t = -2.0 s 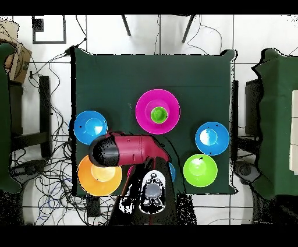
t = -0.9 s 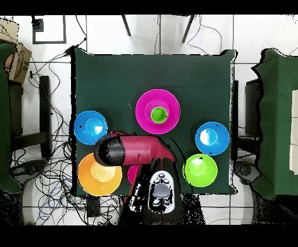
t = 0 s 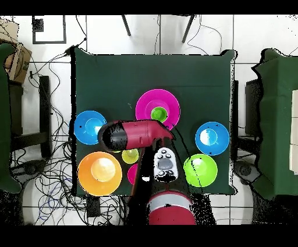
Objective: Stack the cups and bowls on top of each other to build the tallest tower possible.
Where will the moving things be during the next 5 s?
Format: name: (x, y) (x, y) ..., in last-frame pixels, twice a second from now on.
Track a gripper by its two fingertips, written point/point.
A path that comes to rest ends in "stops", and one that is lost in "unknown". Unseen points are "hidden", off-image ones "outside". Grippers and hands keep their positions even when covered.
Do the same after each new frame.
blue plastic bowl: (91, 127) (91, 127) (91, 127) (90, 127) (88, 125) (86, 123) (85, 123) (85, 123) (85, 123) (86, 124) (90, 128)
gripper: (124, 124)/(133, 126) (106, 124)/(115, 125) (104, 126)/(113, 127) (109, 129)/(118, 130) (106, 131)/(115, 131) (102, 131)/(110, 132) (100, 129)/(109, 130) (98, 126)/(107, 127) (95, 129)/(104, 129) (98, 132)/(107, 132) (103, 129)/(112, 129)

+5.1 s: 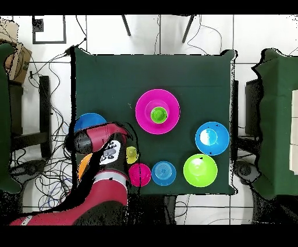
blue plastic bowl: (91, 130) (92, 126) (98, 121) (105, 114) (104, 109) (98, 109) (103, 106) (118, 101) (123, 98) (122, 99) (126, 103)
gripper: (104, 129)/(112, 129) (109, 125)/(112, 126) (115, 121)/(116, 121) (122, 115)/(122, 115) (121, 112)/(121, 112) (114, 113)/(114, 113) (120, 112)/(120, 112) (138, 108)/(138, 108) (143, 104)/(143, 104) (141, 104)/(141, 104) (147, 109)/(147, 109)

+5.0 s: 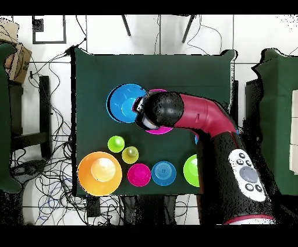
blue plastic bowl: (127, 103) (132, 105) (139, 108) (144, 108) (143, 107) (140, 105) (141, 99) (145, 97) (150, 93) (156, 94) (156, 102)
gripper: (149, 110)/(149, 110) (155, 113)/(155, 113) (160, 113)/(160, 113) (163, 112)/(163, 112) (162, 110)/(162, 110) (159, 108)/(159, 108) (163, 103)/(163, 103) (168, 98)/(168, 98) (174, 95)/(174, 95) (177, 97)/(177, 97) (175, 104)/(175, 104)

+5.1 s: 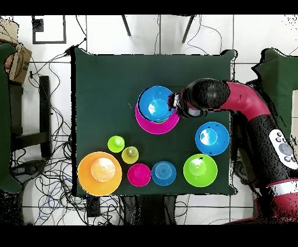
blue plastic bowl: (156, 103) (152, 106) (150, 106) (150, 105) (152, 102) (153, 101) (157, 99) (160, 99) (158, 104) (154, 111) (155, 109)
gripper: (175, 105)/(175, 105) (171, 108)/(171, 108) (169, 108)/(169, 108) (169, 106)/(169, 106) (171, 103)/(171, 103) (172, 103)/(172, 103) (177, 101)/(177, 101) (183, 98)/(183, 98) (178, 106)/(178, 106) (174, 112)/(174, 112) (175, 108)/(175, 108)

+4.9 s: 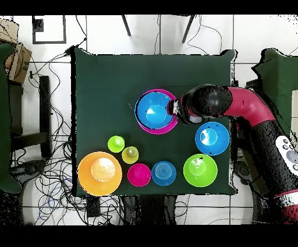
blue plastic bowl: (154, 110) (157, 106) (157, 106) (157, 107) (157, 106) (156, 106) (155, 104) (157, 104) (160, 105) (163, 107) (161, 112)
gripper: (174, 111)/(174, 111) (176, 106)/(176, 106) (175, 107)/(175, 107) (176, 107)/(176, 107) (176, 107)/(176, 107) (175, 105)/(175, 105) (173, 106)/(173, 106) (175, 106)/(175, 106) (178, 106)/(178, 106) (183, 109)/(183, 109) (180, 113)/(180, 113)

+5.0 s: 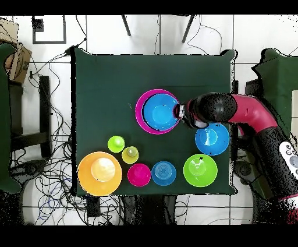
gripper: (179, 113)/(179, 113) (177, 113)/(177, 113) (177, 113)/(177, 113) (177, 113)/(177, 113) (177, 113)/(177, 113) (178, 113)/(178, 113) (178, 113)/(178, 113) (178, 111)/(178, 111) (173, 108)/(182, 109) (173, 107)/(182, 108) (178, 109)/(187, 110)

